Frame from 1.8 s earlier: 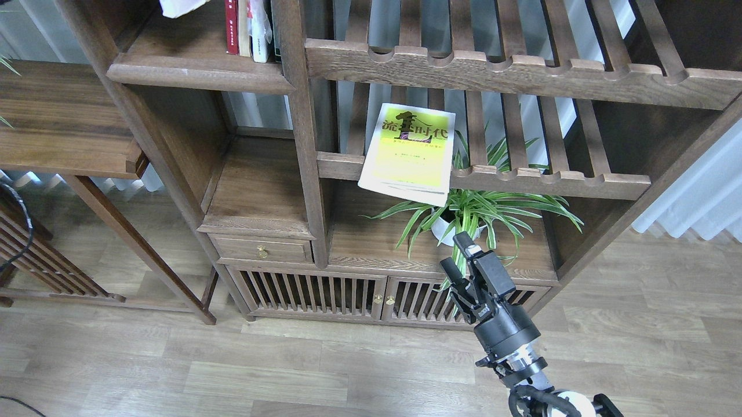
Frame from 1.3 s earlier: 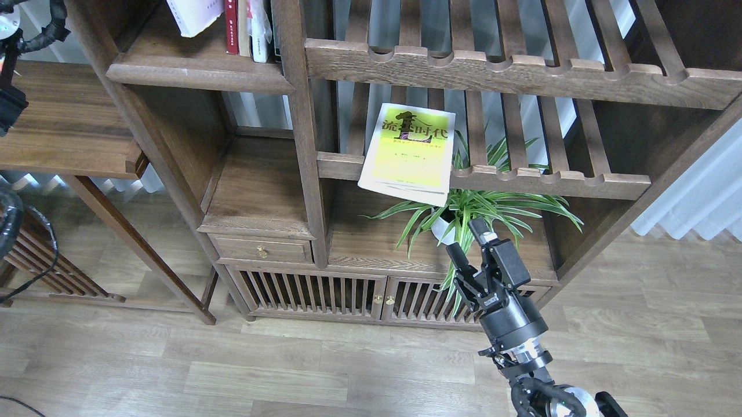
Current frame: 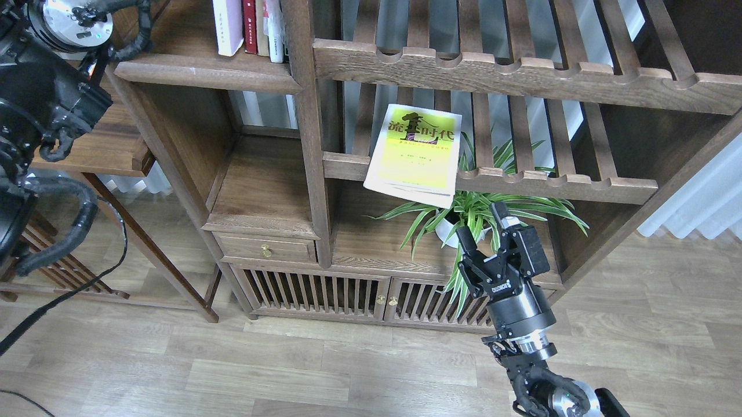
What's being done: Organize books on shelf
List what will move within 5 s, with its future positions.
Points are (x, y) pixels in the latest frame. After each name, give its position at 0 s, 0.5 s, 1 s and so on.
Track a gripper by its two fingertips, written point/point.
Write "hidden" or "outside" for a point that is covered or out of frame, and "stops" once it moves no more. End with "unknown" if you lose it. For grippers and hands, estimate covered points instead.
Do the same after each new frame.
yellow-green book: (408, 153) (408, 153) (408, 153) (408, 153) (408, 153) (408, 153) (408, 153) (408, 153) (408, 153) (409, 152) (397, 167)
pale lavender book: (227, 21) (212, 25) (204, 27) (193, 29) (184, 30) stops
dark red book: (249, 21) (240, 22) (230, 18) (216, 12) (205, 7) stops
robot's left gripper: outside outside outside/(225, 15) outside outside outside/(191, 55) (149, 196)/(184, 245) (113, 243)/(148, 286) (104, 238)/(141, 281) (92, 228)/(130, 271) (82, 223)/(123, 265)
robot's right gripper: (497, 209)/(450, 219) (498, 209)/(451, 219) (512, 205)/(464, 214) (517, 204)/(469, 212) (514, 204)/(467, 212) (503, 206)/(456, 215) (438, 231)/(396, 248) (425, 206)/(387, 226) (421, 189)/(385, 208) (423, 173)/(411, 177) (406, 177)/(405, 177)

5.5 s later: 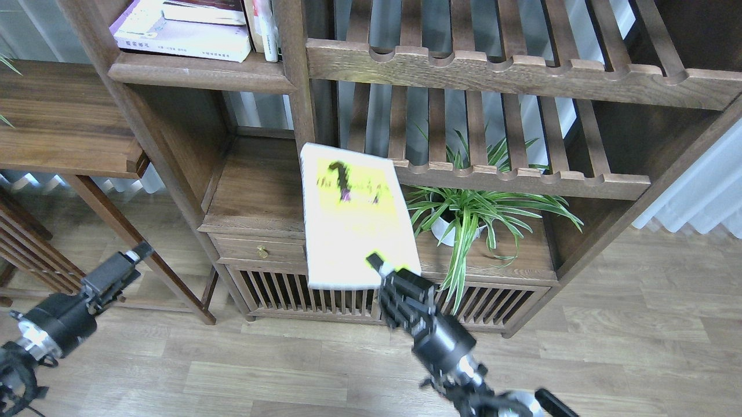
yellow-green book: (357, 218) (310, 318) (288, 345) (281, 358) (220, 325) (71, 226) (35, 49) (129, 11) (145, 1) hidden hidden
robot's left gripper: (135, 248)/(174, 284) (178, 285)/(211, 320) (226, 309)/(250, 348) (277, 338)/(277, 338) (184, 315)/(184, 315) outside outside outside outside outside outside
robot's right gripper: (361, 275)/(359, 276) (327, 348)/(326, 349) (303, 378)/(302, 380) (300, 390)/(297, 396) (360, 337)/(327, 380) (410, 283)/(373, 313) (407, 282)/(371, 312) (407, 281)/(371, 311) (409, 282)/(372, 311) (407, 281)/(371, 311) (408, 289)/(371, 319)

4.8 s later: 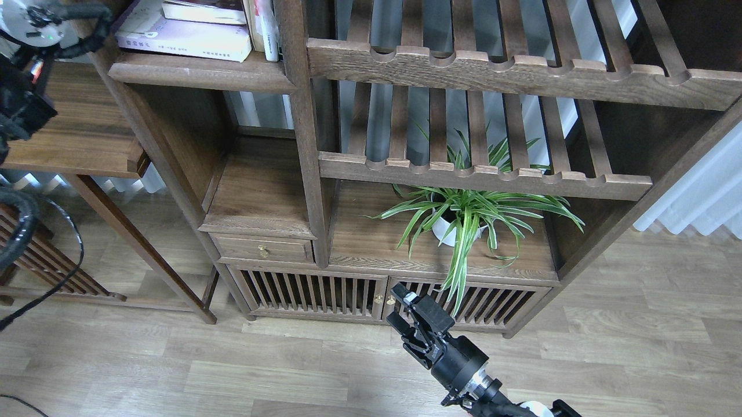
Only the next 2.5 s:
robot's left gripper: outside outside outside outside outside (110, 18)/(179, 63)
robot's right gripper: (408, 287)/(372, 317) (407, 290)/(370, 320) (407, 294)/(370, 324) (407, 297)/(371, 327) (408, 294)/(371, 324) (409, 266)/(370, 295)

